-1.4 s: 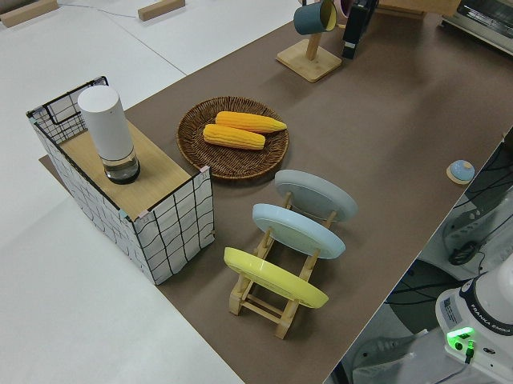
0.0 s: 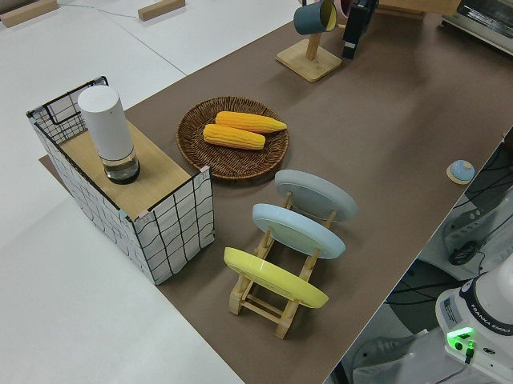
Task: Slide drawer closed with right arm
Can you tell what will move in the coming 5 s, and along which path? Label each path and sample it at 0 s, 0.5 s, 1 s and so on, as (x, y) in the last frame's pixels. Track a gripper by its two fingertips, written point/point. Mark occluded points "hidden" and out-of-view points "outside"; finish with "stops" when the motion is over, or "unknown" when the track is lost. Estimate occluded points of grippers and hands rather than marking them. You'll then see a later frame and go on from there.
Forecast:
right gripper: outside outside outside outside (449, 10)/(453, 11) (436, 12)/(440, 14) (422, 16)/(425, 16) (417, 10)/(420, 11) outside outside outside

